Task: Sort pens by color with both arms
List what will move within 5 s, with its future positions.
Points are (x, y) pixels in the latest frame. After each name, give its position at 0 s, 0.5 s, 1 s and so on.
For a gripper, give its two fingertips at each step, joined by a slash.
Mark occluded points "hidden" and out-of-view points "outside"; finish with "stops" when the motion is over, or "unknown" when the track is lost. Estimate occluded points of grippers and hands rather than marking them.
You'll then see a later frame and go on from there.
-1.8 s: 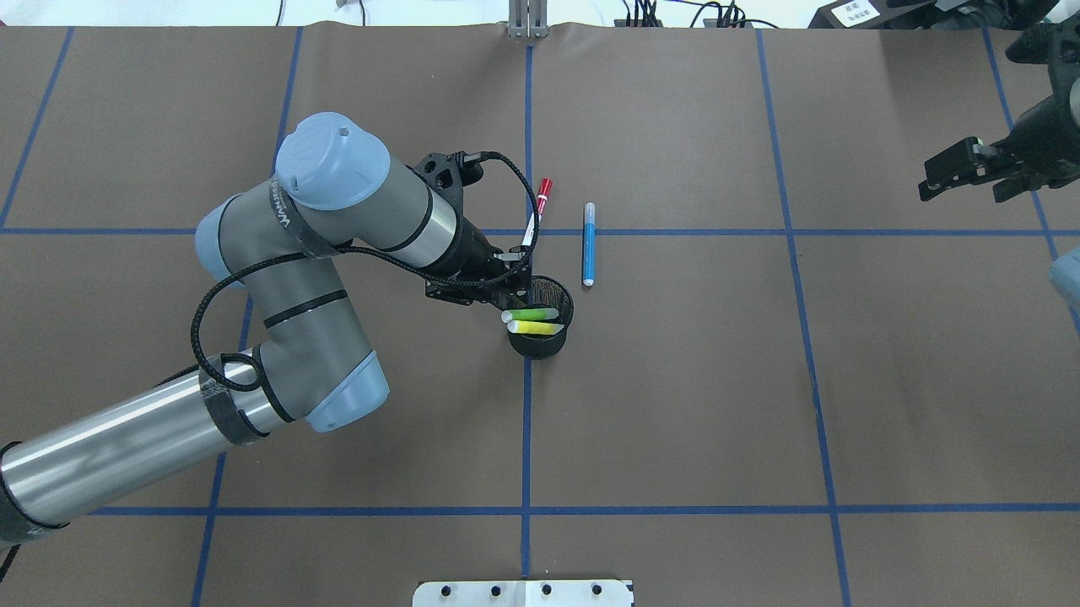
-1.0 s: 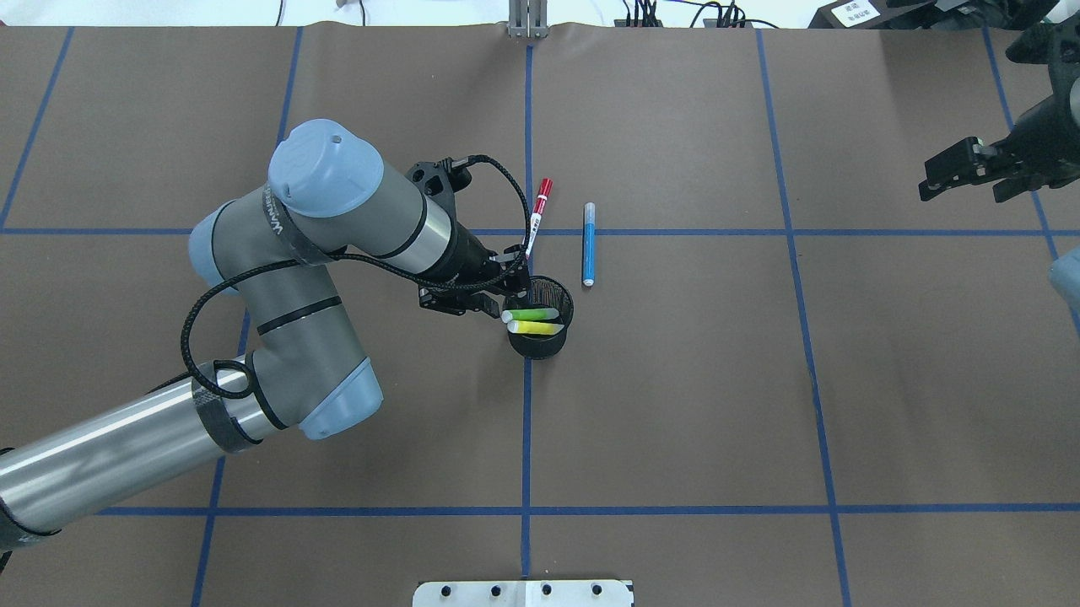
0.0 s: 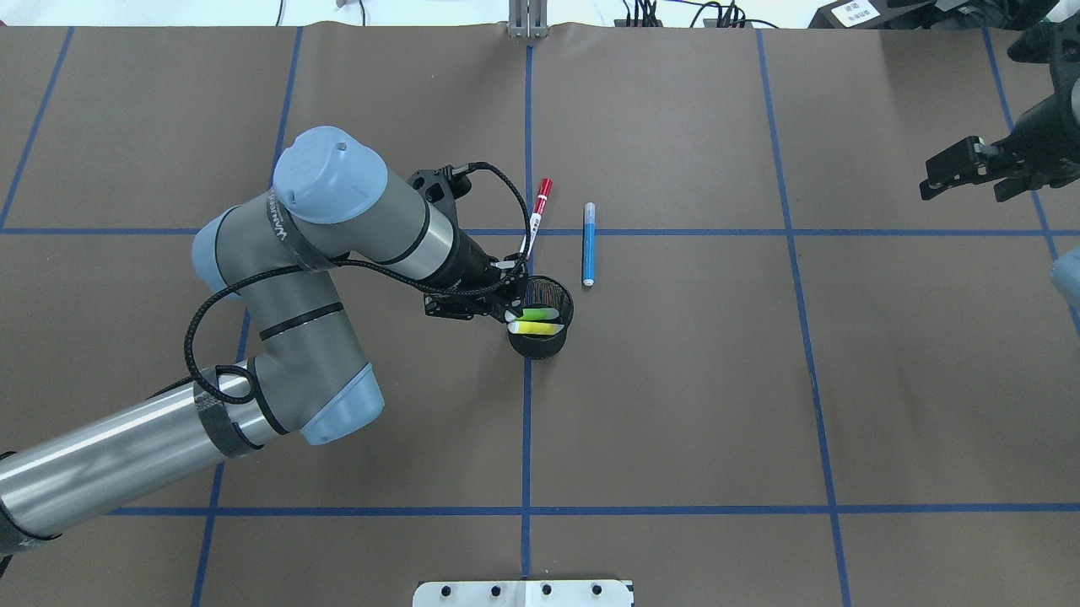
green marker: (532, 314) (535, 314) (515, 263) (492, 207) (475, 164) (482, 177) (478, 174) (472, 169) (479, 181) (488, 196) (488, 196)
robot's left gripper: (503, 316)/(521, 310) (508, 315)/(520, 311) (512, 293)/(524, 288) (481, 220)/(493, 213) (449, 171)/(460, 165) (464, 194)/(475, 188) (470, 193)/(480, 189) (462, 182)/(472, 177) (463, 191)/(472, 187) (463, 202)/(483, 193) (466, 204)/(511, 186)

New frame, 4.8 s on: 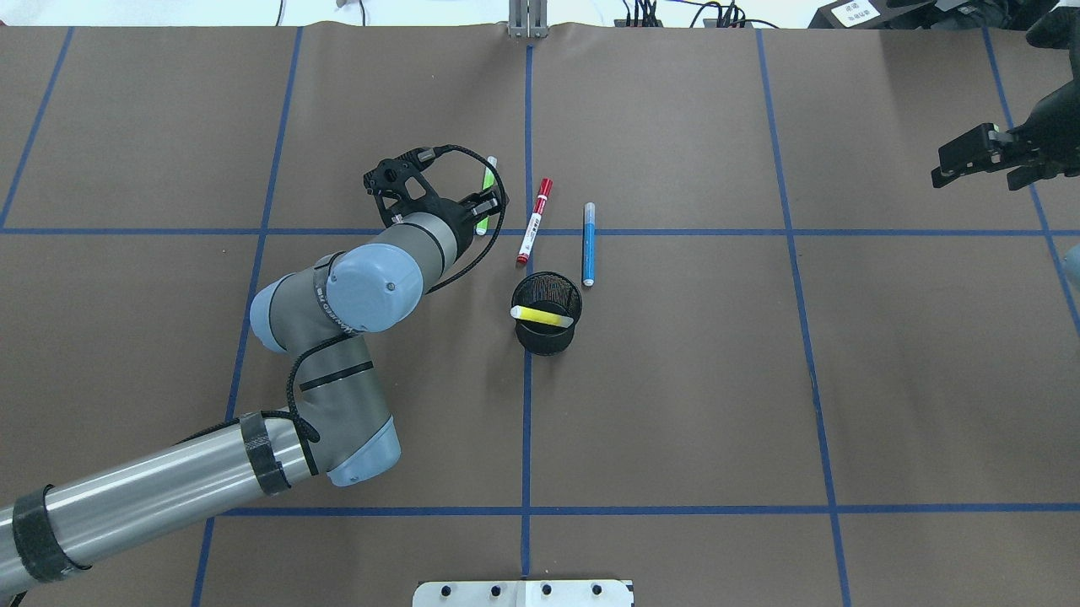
robot's left gripper: (460, 207)/(494, 192) (478, 201)/(527, 181) (437, 186)/(491, 165) (321, 159)/(382, 143) (205, 161)/(269, 152) (157, 164)/(222, 161) (87, 152)/(151, 152) (81, 151)/(145, 150) stops
robot's right gripper: (936, 181)/(1007, 183) (934, 180)/(1005, 182) (924, 165)/(995, 173) (825, 145)/(895, 166) (663, 193)/(734, 216) (524, 251)/(597, 262) (485, 292)/(546, 291) (492, 311)/(537, 305) (502, 313)/(533, 308) (510, 312)/(528, 309) (515, 309)/(529, 307)

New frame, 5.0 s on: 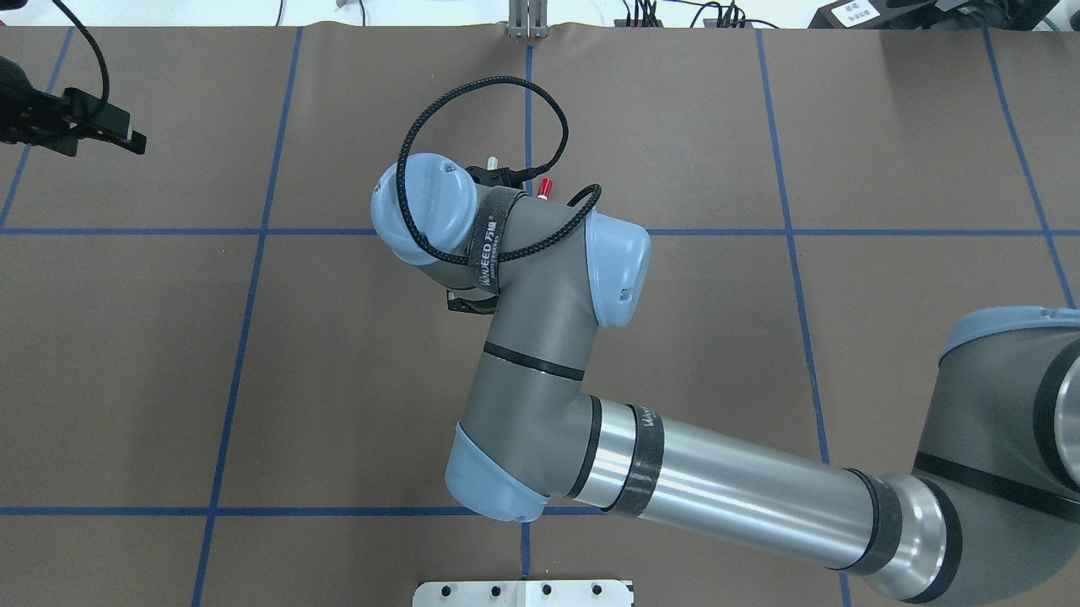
yellow marker: hidden hidden hidden (499, 165) hidden (443, 144) (439, 155) (441, 171) (444, 187) (451, 206) hidden
robot's right gripper: (517, 308)/(530, 306) (530, 293)/(544, 290) (529, 236)/(545, 235) (483, 156)/(499, 157) (446, 131)/(460, 129) (429, 147)/(442, 143) (423, 163)/(435, 158) (430, 187)/(440, 182) (428, 192)/(438, 187) (422, 196)/(438, 188) (410, 202)/(450, 180)

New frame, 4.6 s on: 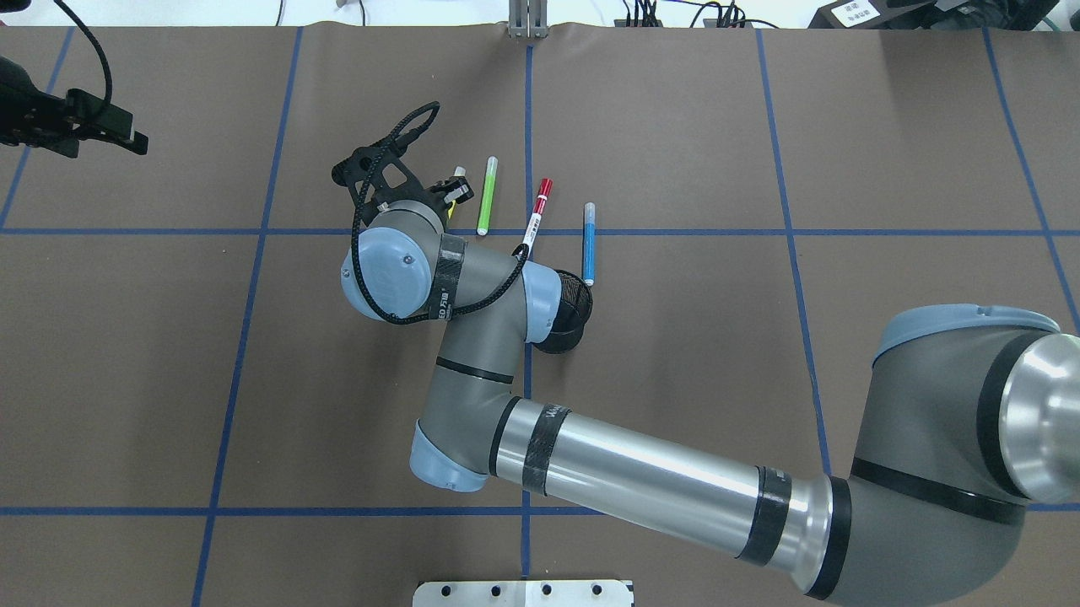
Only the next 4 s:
robot's left gripper: (78, 149)/(143, 147) (79, 147)/(144, 145) (74, 142)/(139, 140) (48, 132)/(115, 132) outside/(36, 128) outside outside stops
robot's right gripper: (419, 199)/(442, 186) (408, 198)/(449, 175) (470, 167)/(533, 140) (642, 132)/(710, 120) (865, 119)/(929, 115) (1023, 127)/outside (1068, 165)/outside (1076, 177)/outside (1076, 178)/outside

